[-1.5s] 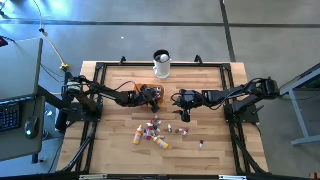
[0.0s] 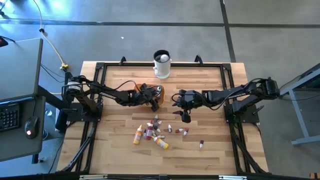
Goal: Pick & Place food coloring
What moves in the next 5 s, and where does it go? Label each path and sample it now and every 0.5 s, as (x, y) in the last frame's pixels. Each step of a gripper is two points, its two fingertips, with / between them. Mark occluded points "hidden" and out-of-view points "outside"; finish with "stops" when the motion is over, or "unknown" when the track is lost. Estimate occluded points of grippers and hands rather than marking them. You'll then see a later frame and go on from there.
orange food coloring bottle: (138, 135) (138, 135) (138, 135) (138, 135) (138, 135) (138, 135) (138, 135) (138, 135) (135, 136) hidden (145, 119)
robot's left gripper: (157, 93)/(161, 98) (158, 92)/(161, 98) (155, 94)/(158, 101) (136, 88)/(139, 95) (126, 107)/(131, 113) (136, 125)/(141, 130) (137, 126)/(142, 130) (138, 129)/(143, 133) (139, 129)/(141, 131) (145, 126)/(147, 129) (148, 113)/(150, 116)
robot's right gripper: (173, 113)/(172, 106) (173, 113)/(172, 106) (172, 113)/(172, 106) (169, 121)/(168, 114) (160, 129)/(159, 122) (161, 130)/(160, 123) (162, 130)/(160, 123) (162, 130)/(160, 123) (162, 130)/(160, 123) (162, 130)/(161, 123) (158, 125)/(157, 118)

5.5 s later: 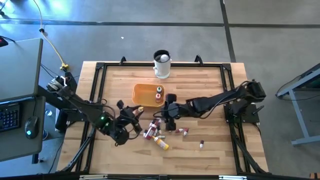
orange food coloring bottle: (138, 112) (146, 104) (140, 90) (141, 92) (145, 93) (146, 93) (146, 96) (147, 99) (149, 100) (151, 100) (152, 100)
robot's left gripper: (142, 106)/(144, 109) (150, 98)/(152, 102) (145, 86)/(147, 90) (148, 90)/(149, 93) (152, 90)/(153, 93) (151, 91)/(152, 94) (153, 90)/(154, 93) (153, 98)/(153, 102) (154, 97)/(154, 101) (159, 98)/(159, 102) (159, 97)/(159, 103)
robot's right gripper: (159, 116)/(159, 108) (165, 108)/(166, 100) (168, 107)/(169, 99) (167, 107)/(168, 100) (166, 109)/(167, 101) (166, 109)/(167, 101) (162, 107)/(163, 99) (152, 104)/(152, 97) (152, 105)/(152, 98) (152, 105)/(153, 100) (155, 105)/(156, 101)

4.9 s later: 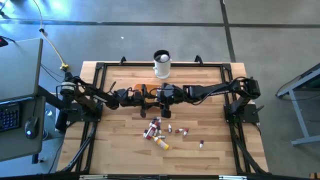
orange food coloring bottle: (151, 100) (153, 100) (153, 100) (154, 99) (154, 97) (152, 98) (154, 99) (157, 100) (160, 99) (157, 100) (158, 100)
robot's right gripper: (154, 105)/(155, 100) (156, 106)/(157, 101) (157, 106)/(157, 100) (166, 110)/(167, 103) (169, 112)/(170, 106) stops

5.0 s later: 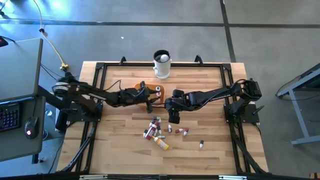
robot's left gripper: (159, 92)/(161, 97) (151, 99)/(151, 100) (155, 102)/(155, 102) (155, 101)/(155, 101) (155, 102)/(155, 102) (153, 93)/(153, 93) (158, 94)/(158, 94) (158, 93)/(158, 93) (155, 89)/(155, 89) (148, 100)/(148, 100) (149, 124)/(149, 127)
robot's right gripper: (168, 111)/(170, 104) (168, 111)/(170, 104) (168, 112)/(169, 105) (168, 112)/(169, 105) (168, 112)/(169, 105) (168, 112)/(169, 105) (168, 112)/(169, 105) (168, 112)/(169, 105) (168, 115)/(168, 109) (164, 137)/(162, 130) (169, 141)/(168, 135)

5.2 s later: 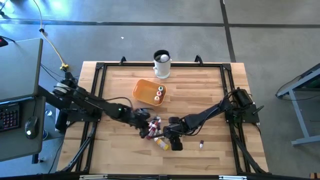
magenta food coloring bottle: (151, 131) (151, 131) (150, 132) (148, 133) (144, 134) (142, 134) stops
robot's left gripper: (149, 125)/(151, 128) (154, 124)/(156, 127) (154, 124)/(156, 127) (154, 126)/(155, 129) (152, 129)/(153, 132) (149, 128)/(150, 132) (150, 127)/(151, 131) (150, 127)/(151, 131) (150, 124)/(152, 131) (146, 127)/(148, 133) (146, 128)/(149, 134)
robot's right gripper: (169, 141)/(169, 135) (174, 143)/(174, 137) (188, 136)/(188, 130) (188, 136)/(188, 129) (189, 139)/(189, 132) (188, 139)/(189, 132) (188, 139)/(188, 132) stops

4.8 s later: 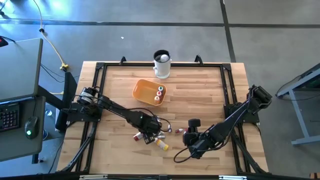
magenta food coloring bottle: (142, 134) (142, 134) (145, 131) (144, 120) (133, 97) (139, 89) (146, 84) (150, 89) stops
robot's left gripper: (146, 128)/(149, 134) (146, 128)/(148, 134) (148, 127)/(149, 130) (151, 114)/(152, 118) (134, 87)/(137, 90) (143, 89)/(146, 92) (148, 80)/(151, 83) (151, 84)/(154, 87) stops

